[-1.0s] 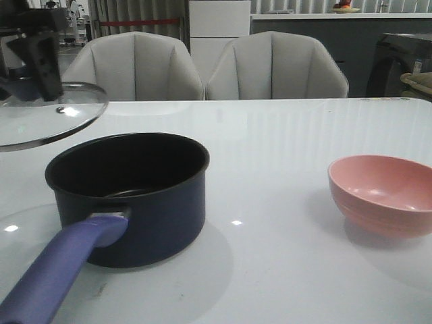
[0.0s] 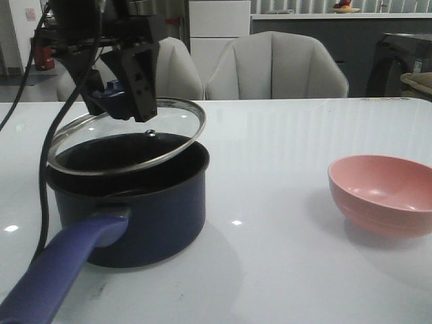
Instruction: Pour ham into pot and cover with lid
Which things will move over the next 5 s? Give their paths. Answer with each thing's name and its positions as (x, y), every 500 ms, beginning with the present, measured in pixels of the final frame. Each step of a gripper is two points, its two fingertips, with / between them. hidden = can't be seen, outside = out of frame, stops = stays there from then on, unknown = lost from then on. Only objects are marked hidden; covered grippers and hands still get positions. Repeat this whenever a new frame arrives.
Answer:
glass lid with blue knob: (127, 134) (127, 139) (122, 151) (120, 153) (122, 157) stops
robot's left gripper: (129, 97)/(159, 98) (130, 103)/(160, 103) (126, 115)/(156, 115) (126, 117)/(158, 118) (123, 108)/(167, 108) (76, 21)/(110, 16) outside outside outside stops

